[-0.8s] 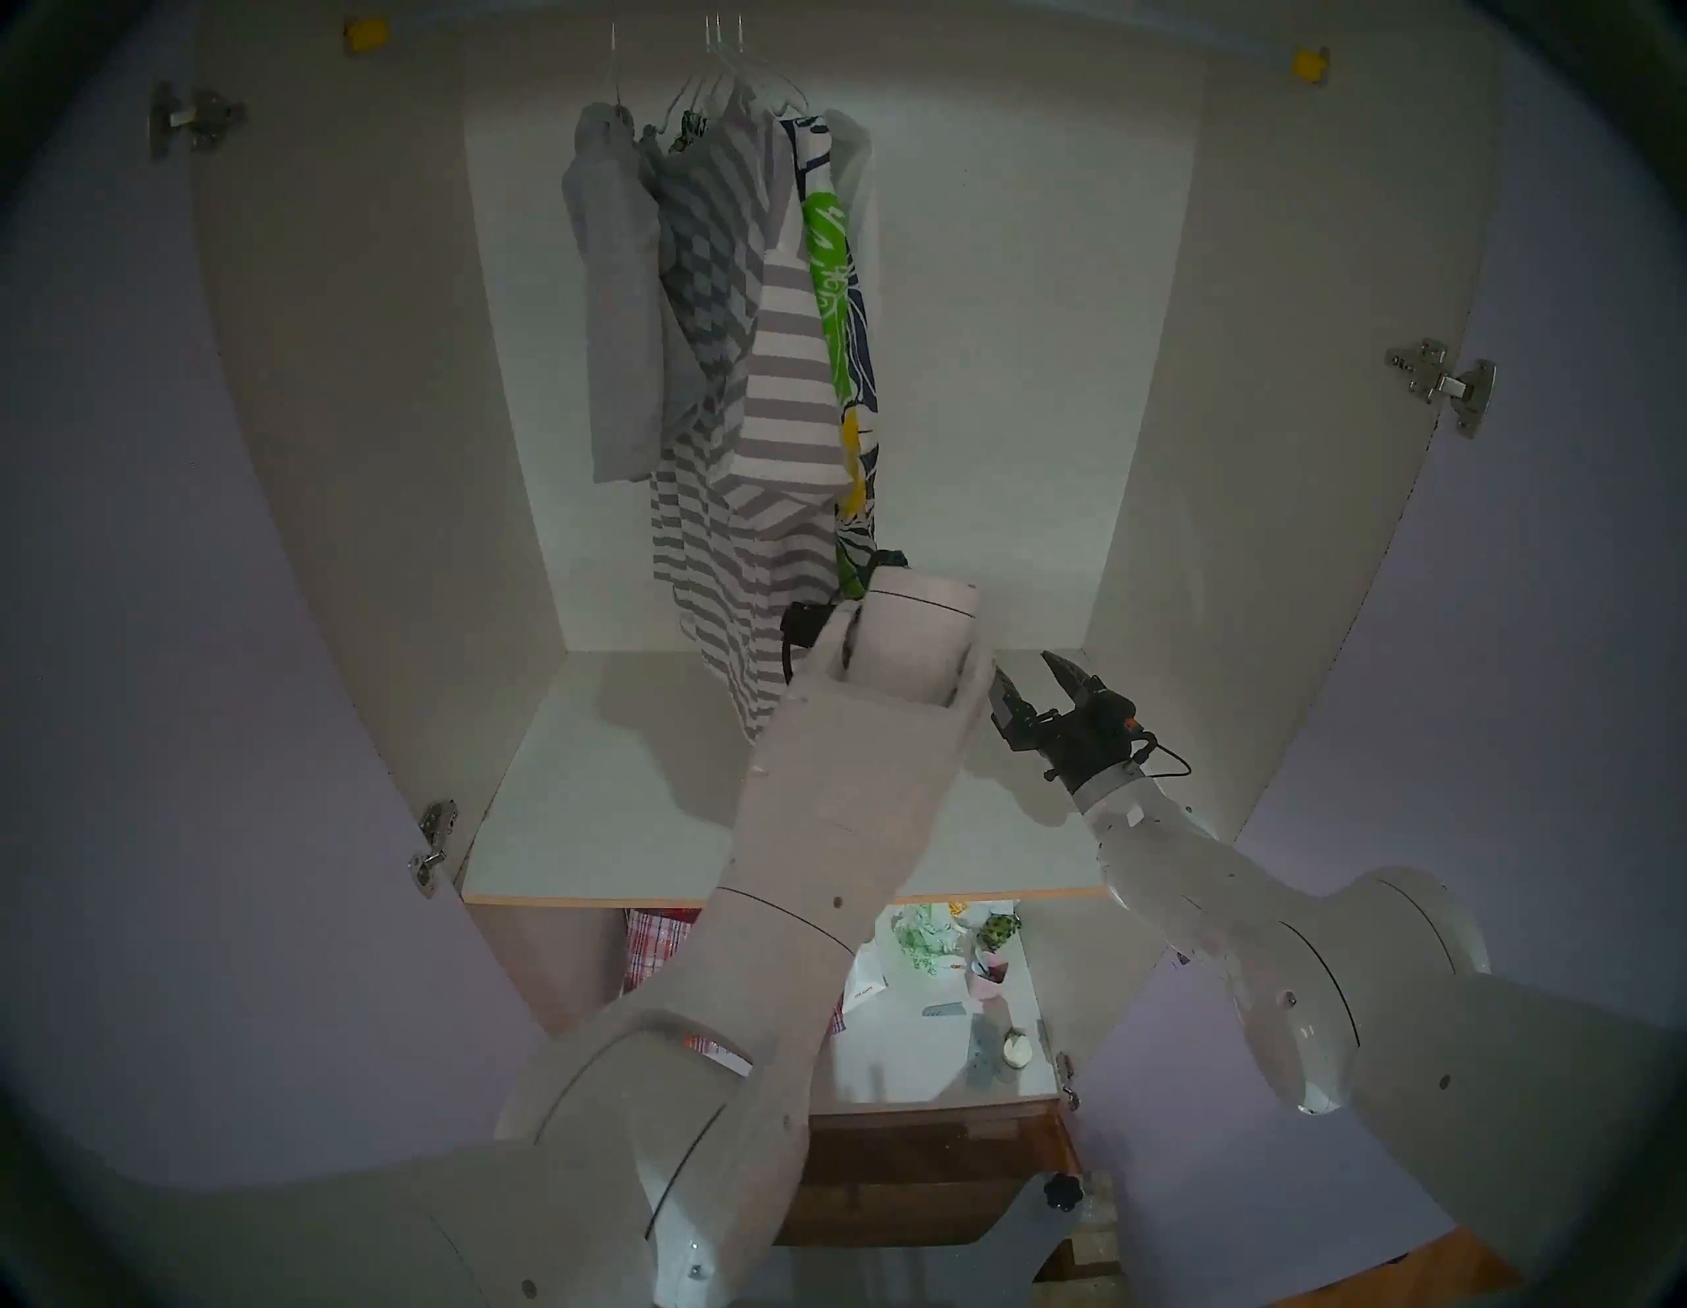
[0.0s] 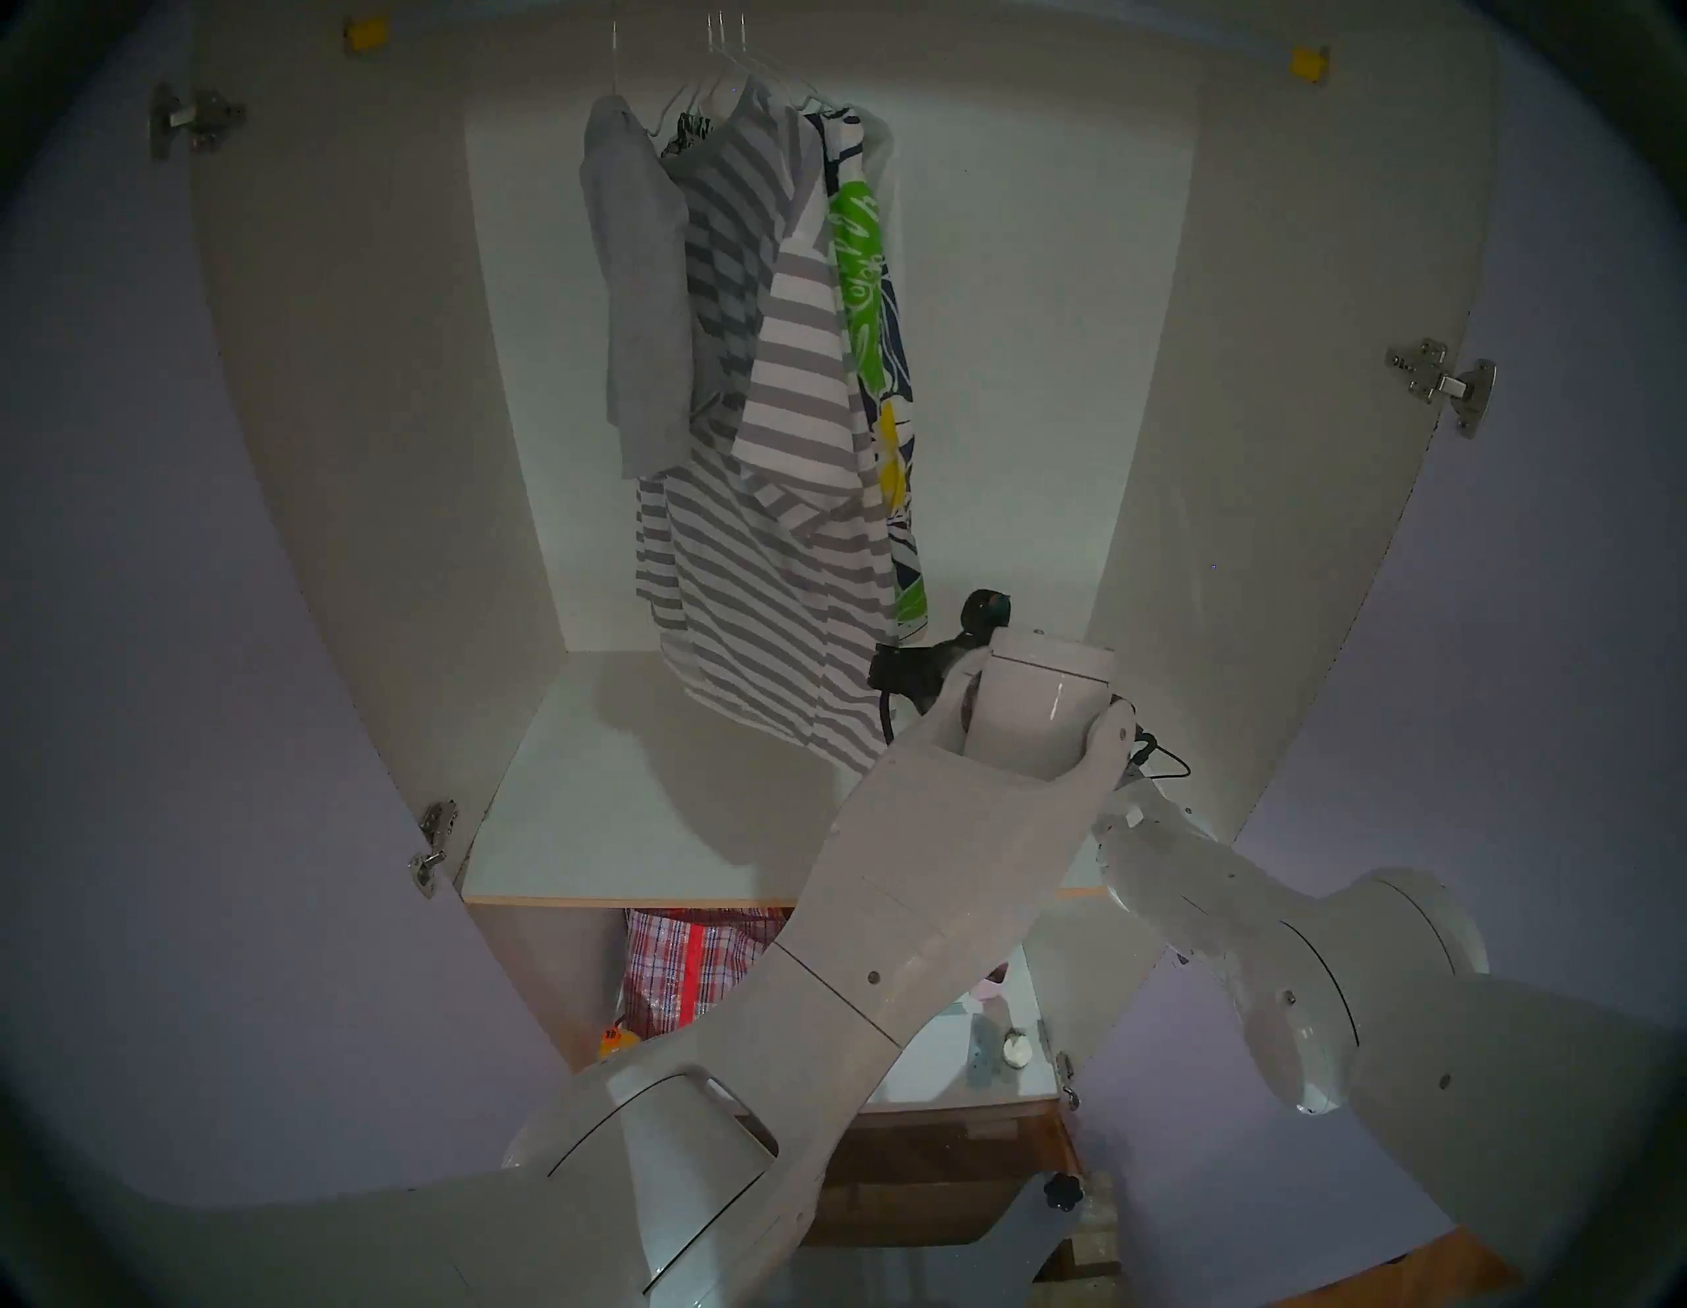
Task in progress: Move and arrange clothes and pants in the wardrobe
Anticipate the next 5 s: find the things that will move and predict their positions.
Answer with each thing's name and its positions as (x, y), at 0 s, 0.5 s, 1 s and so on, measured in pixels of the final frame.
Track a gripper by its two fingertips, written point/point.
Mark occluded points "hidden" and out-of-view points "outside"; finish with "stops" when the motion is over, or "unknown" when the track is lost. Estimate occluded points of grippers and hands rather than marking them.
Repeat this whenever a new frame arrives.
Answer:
gray garment: (648, 285) (650, 286) (653, 287) (658, 287) (655, 287) (655, 284) (655, 284) (638, 286) (613, 289) (587, 292) (569, 293)
gray and white striped shirt: (762, 435) (744, 419) (735, 408) (742, 406) (742, 406) (757, 408) (750, 420) (723, 429) (699, 433) (674, 436) (654, 441)
floral patterned shorts: (867, 367) (847, 355) (838, 349) (843, 353) (842, 353) (871, 357) (864, 370) (820, 374) (777, 370) (734, 366) (706, 369)
white garment: (867, 274) (856, 276) (851, 276) (856, 275) (855, 274) (876, 273) (872, 278) (839, 283) (804, 284) (770, 284) (749, 281)
robot's left gripper: (891, 664)/(964, 680) (832, 593)/(901, 617) (814, 582)/(884, 606) (818, 581)/(887, 604) (818, 582)/(888, 604) (883, 582)/(954, 603) (907, 663)/(975, 685) (871, 595)/(935, 624) (831, 516)/(886, 560) (808, 463)/(862, 505) (904, 479)/(947, 532)

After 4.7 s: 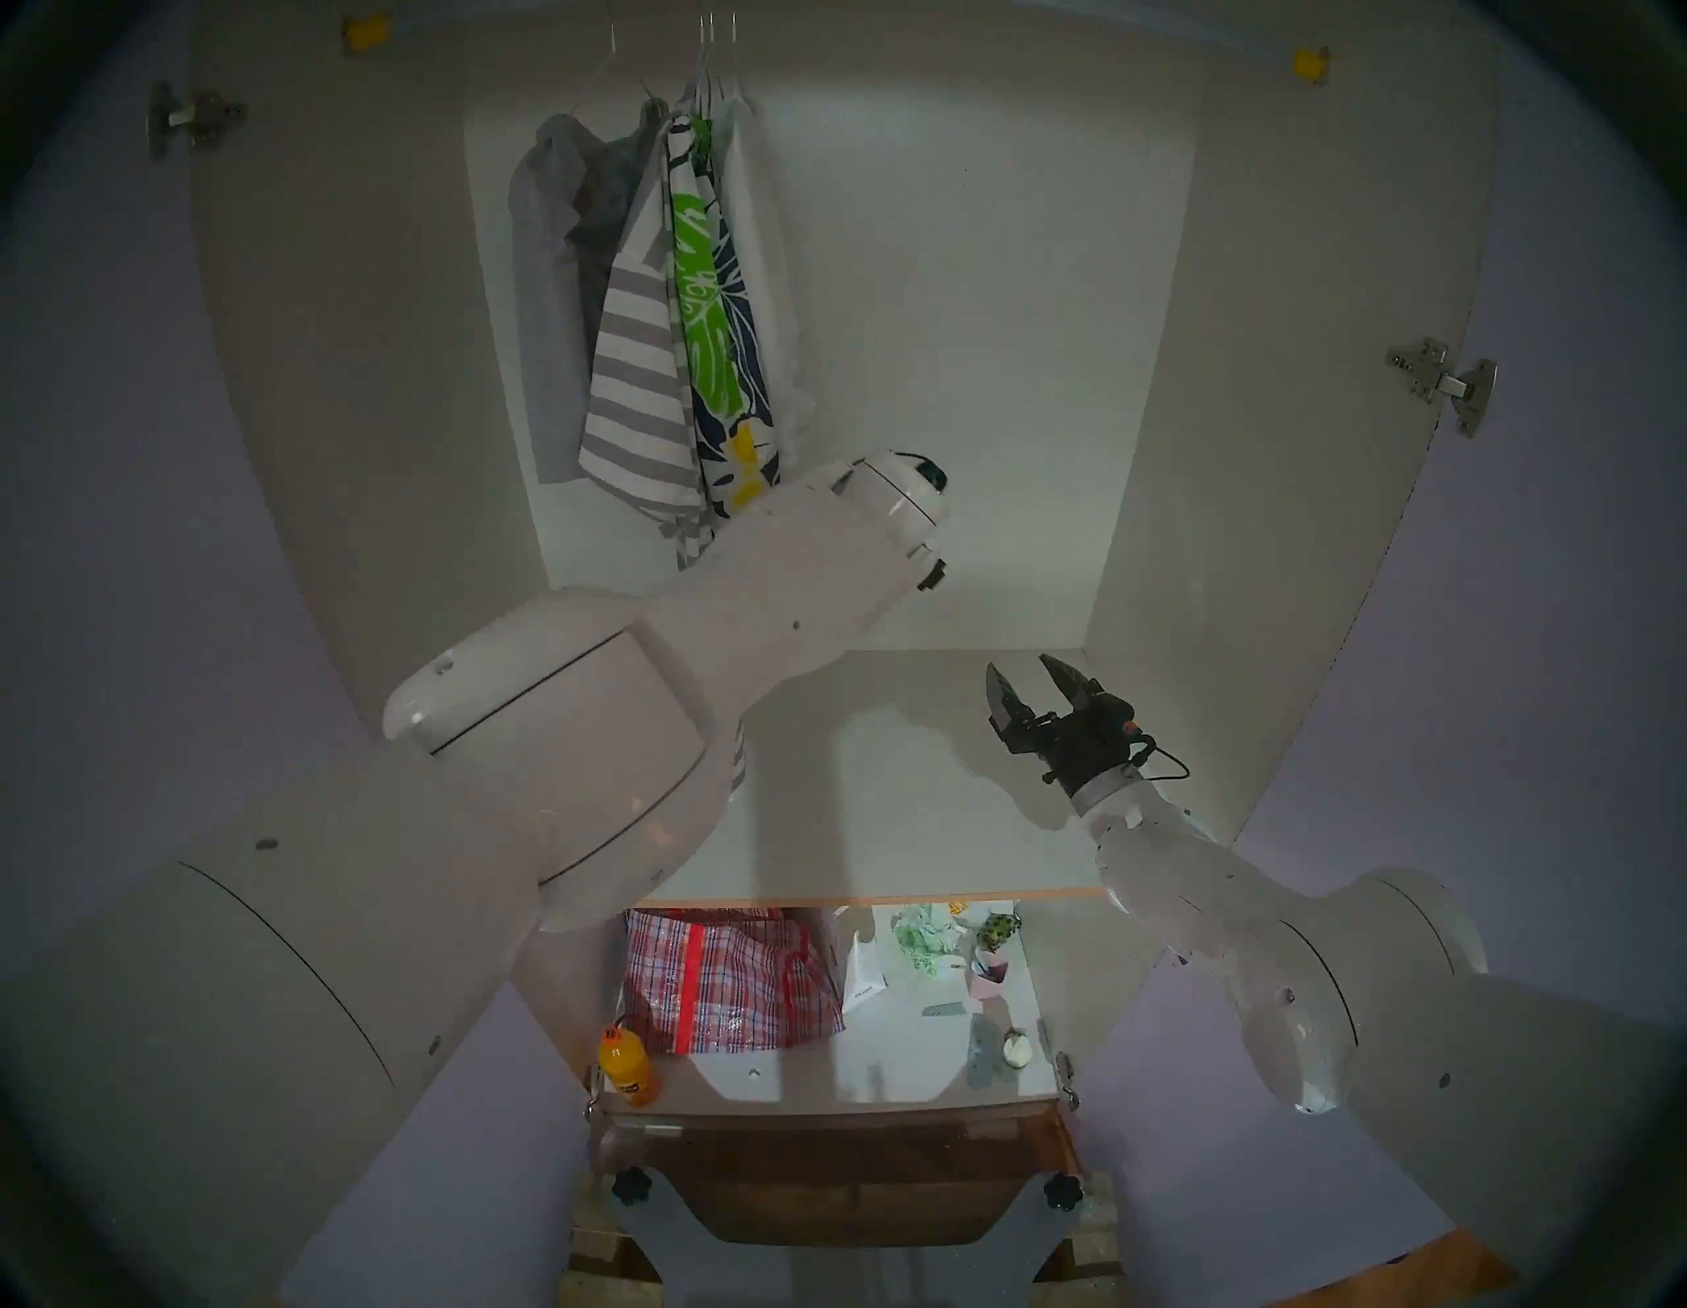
gray garment: (577, 293) (564, 294) (551, 295) (505, 295) (449, 292) hidden hidden hidden hidden hidden (422, 330)
gray and white striped shirt: (664, 438) (647, 444) (630, 450) (588, 448) (533, 440) (461, 450) (427, 456) (431, 450) (436, 445) (454, 444) (482, 446)
floral patterned shorts: (717, 364) (699, 372) (681, 380) (634, 376) (573, 367) (499, 371) (469, 376) (482, 379) (496, 381) (518, 381) (546, 380)
white garment: (756, 285) (743, 279) (730, 273) (675, 261) (596, 250) (510, 242) (490, 246) (528, 260) (567, 274) (604, 281) (641, 282)
robot's left gripper: (868, 513)/(918, 556) (893, 435)/(933, 492) (782, 334)/(825, 392) (605, 323)/(659, 373) (562, 339)/(621, 388) (426, 384)/(497, 429) (466, 433)/(543, 478) (739, 560)/(814, 612) (697, 490)/(774, 546) (685, 390)/(752, 459) (758, 507)/(822, 569)

